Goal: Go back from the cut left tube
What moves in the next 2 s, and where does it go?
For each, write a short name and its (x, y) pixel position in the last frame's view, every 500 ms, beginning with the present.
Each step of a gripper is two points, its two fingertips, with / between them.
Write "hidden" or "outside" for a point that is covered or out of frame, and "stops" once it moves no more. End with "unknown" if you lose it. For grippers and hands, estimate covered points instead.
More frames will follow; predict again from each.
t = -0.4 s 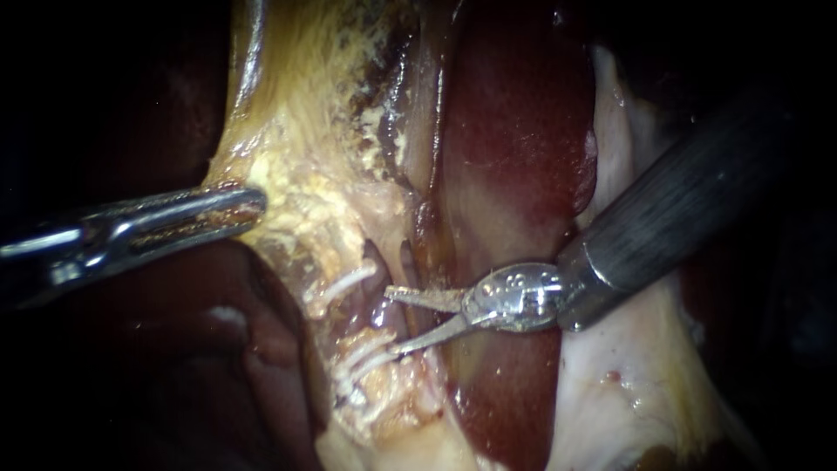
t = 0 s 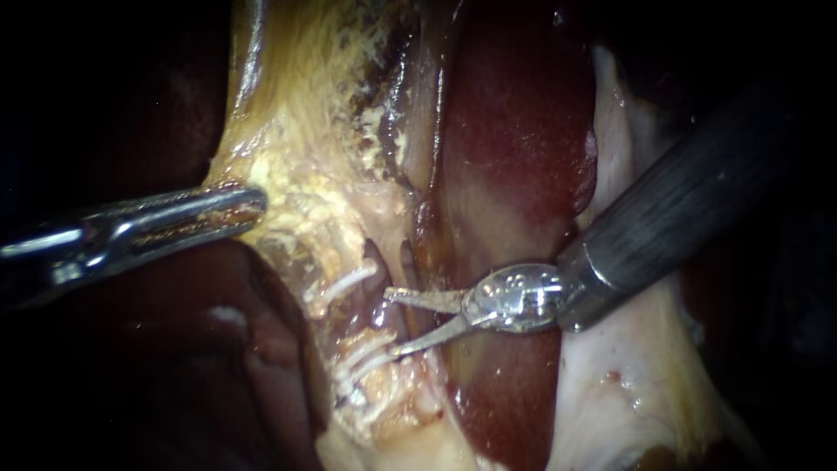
yellowish gallbladder with clipped duct: (332, 164) (331, 164) (332, 164) (336, 162) (366, 156)
left gripper: (264, 198)/(260, 213) (262, 195)/(258, 211) (264, 196)/(260, 212) (271, 195)/(267, 211) (322, 181)/(318, 196)
right gripper: (387, 293)/(390, 353) (422, 300)/(439, 362) (466, 243)/(485, 317) (473, 225)/(492, 302) (483, 224)/(494, 300)

